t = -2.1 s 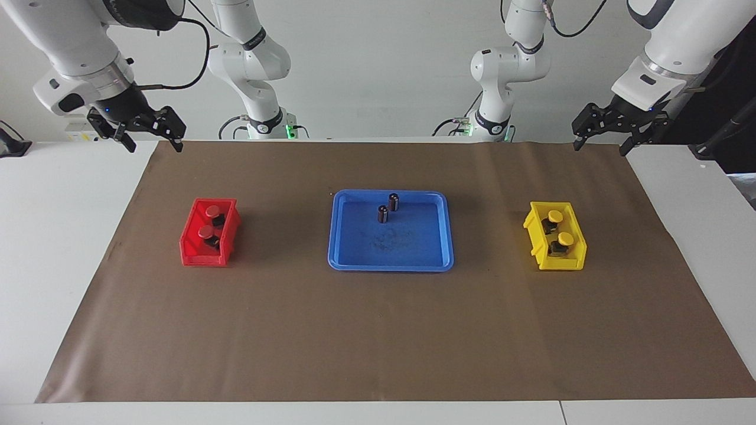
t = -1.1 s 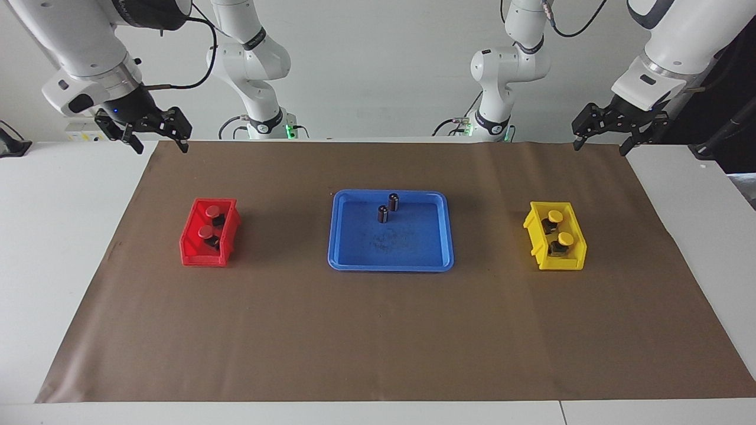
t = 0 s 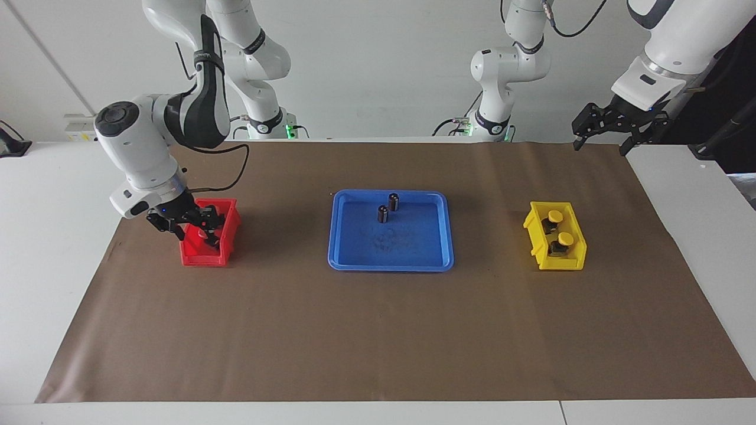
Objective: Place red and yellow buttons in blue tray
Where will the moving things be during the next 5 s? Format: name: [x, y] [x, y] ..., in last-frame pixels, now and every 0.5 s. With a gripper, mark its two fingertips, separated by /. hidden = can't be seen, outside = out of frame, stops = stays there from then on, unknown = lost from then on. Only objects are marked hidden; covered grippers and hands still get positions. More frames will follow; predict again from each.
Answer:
red button: [209, 236] [209, 236] [209, 236] [209, 236] [207, 234] [200, 228] [238, 221] [334, 230] [378, 236] [381, 238] [383, 240]
robot's left gripper: [579, 147]/[622, 152] [579, 147]/[622, 152] [579, 147]/[622, 152] [578, 147]/[621, 151] [583, 147]/[625, 151] [585, 147]/[627, 150] [587, 167]/[627, 169] [577, 215]/[603, 213] [561, 235]/[583, 232] [556, 242]/[578, 238] [558, 242]/[571, 239]
robot's right gripper: [184, 238]/[211, 237] [192, 239]/[217, 238] [192, 235]/[216, 234] [194, 235]/[217, 234] [196, 235]/[215, 234] [194, 230]/[209, 229] [204, 214]/[221, 212] [332, 226]/[349, 227] [375, 233]/[390, 234] [363, 234]/[391, 238] [232, 213]/[267, 216]

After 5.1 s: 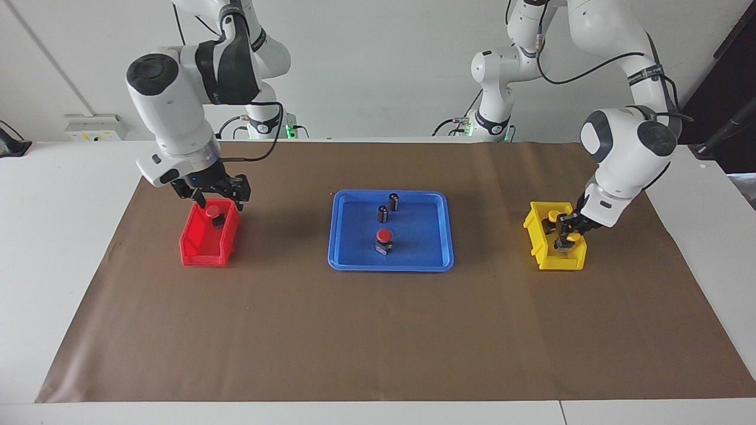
red button: [215, 215] [215, 215] [215, 215] [215, 215] [215, 215] [258, 220] [305, 226] [338, 233] [350, 238] stops
yellow button: [562, 243] [496, 240] [425, 235] [413, 237] stops
robot's left gripper: [564, 238]/[577, 236] [499, 236]/[514, 232] [416, 233]/[429, 230] [405, 237]/[418, 234] [403, 230]/[431, 221] [501, 199]/[538, 195] [566, 217]/[600, 213] [554, 223]/[578, 221] [548, 225]/[570, 223] [549, 222]/[562, 221] [557, 224]/[571, 222]
robot's right gripper: [206, 207]/[241, 208] [194, 202]/[220, 202] [201, 212]/[223, 211] [204, 215]/[225, 214] [206, 217]/[221, 216] [189, 203]/[205, 202] [274, 219]/[289, 219] [339, 235]/[353, 236] [337, 237]/[359, 238] [250, 209]/[289, 218] [158, 151]/[201, 157]

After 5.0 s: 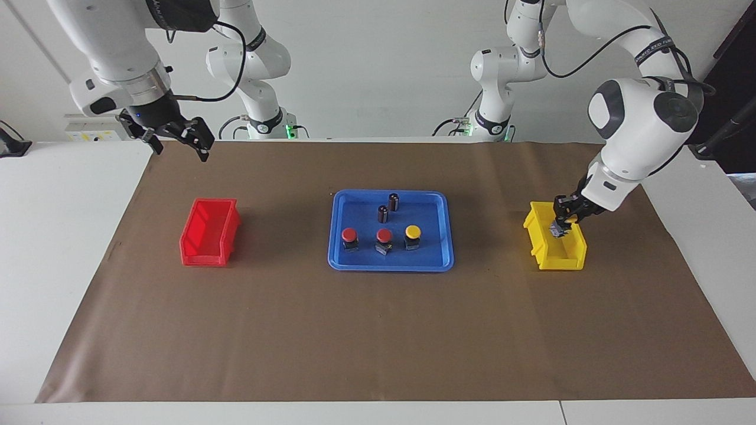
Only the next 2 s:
yellow button: [562, 226] [474, 233] [437, 233] stops
robot's left gripper: [561, 222]/[576, 221] [438, 230]/[452, 228] [430, 233]/[443, 231] [432, 226]/[463, 221] [514, 201]/[552, 200]
robot's right gripper: [163, 153]/[205, 159] [122, 144]/[163, 150] [130, 145]/[172, 150] stops

